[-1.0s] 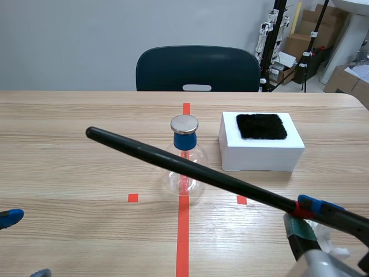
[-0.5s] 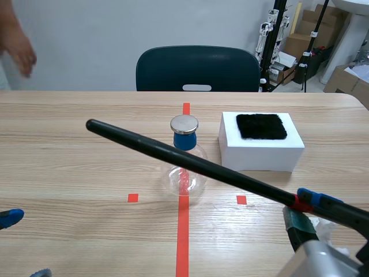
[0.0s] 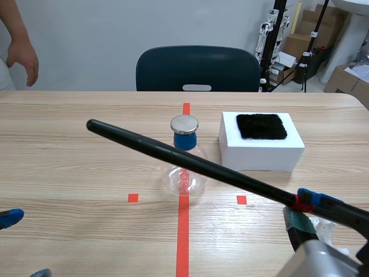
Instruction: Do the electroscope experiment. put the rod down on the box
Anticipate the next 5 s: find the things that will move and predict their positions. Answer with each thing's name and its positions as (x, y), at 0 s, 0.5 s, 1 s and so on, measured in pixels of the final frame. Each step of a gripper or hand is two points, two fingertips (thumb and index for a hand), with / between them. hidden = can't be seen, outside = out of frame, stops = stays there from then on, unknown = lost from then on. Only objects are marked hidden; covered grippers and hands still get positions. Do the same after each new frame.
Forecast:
black rod with red band: (223, 174) (232, 154) (246, 119) (251, 114) (274, 101) (279, 130) (265, 189) (256, 201) (242, 219) (241, 231) (244, 234)
hand on the left: (7, 68)/(28, 86) (9, 68)/(29, 86) (7, 68)/(27, 89) outside outside outside outside (5, 82)/(13, 88) outside outside outside
middle hand: outside outside (251, 17)/(245, 27) (230, 13)/(223, 23) (191, 21)/(188, 29) (163, 31)/(162, 37) (147, 38)/(148, 42) (168, 37)/(168, 42) (178, 32)/(176, 38) (169, 31)/(168, 38) (163, 27)/(162, 34)
hand on the right: outside outside outside (304, 60)/(307, 69) (293, 53)/(293, 62) (278, 40)/(276, 49) (266, 27)/(264, 34) (268, 27)/(265, 32) (266, 29)/(263, 35) (264, 31)/(261, 37) (326, 9)/(329, 13)
robot's right gripper: (288, 204)/(296, 195) (293, 198)/(300, 189) (306, 155)/(314, 146) (310, 154)/(319, 146) (337, 134)/(348, 127) (334, 170)/(340, 162) (313, 201)/(313, 193) (299, 220)/(300, 212) (293, 230)/(292, 222) (288, 238)/(287, 230) (290, 241)/(288, 234)

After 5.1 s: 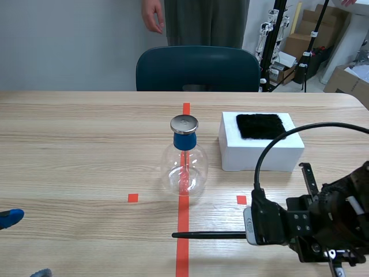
black rod with red band: (245, 235) (245, 238) (245, 241) (244, 244) stops
hand on the left: outside outside outside (78, 63)/(75, 84) outside outside (83, 36)/(80, 61) (96, 18)/(99, 33) outside (47, 42)/(39, 66) outside
middle hand: (162, 27)/(161, 33) (224, 22)/(220, 29) (286, 17)/(279, 25) (348, 12)/(338, 20) outside outside (278, 36)/(274, 46) (306, 38)/(298, 49) outside (153, 1)/(156, 6) outside
hand on the right: (342, 3)/(346, 6) (347, 3)/(351, 7) (352, 3)/(356, 7) (357, 3)/(361, 8) (336, 4)/(340, 8) (314, 4)/(320, 8) (341, 6)/(346, 10) (352, 8)/(355, 13) outside outside outside
robot's right gripper: (289, 243)/(287, 235) (287, 253)/(285, 244) (291, 276)/(281, 223) outside/(280, 218) stops

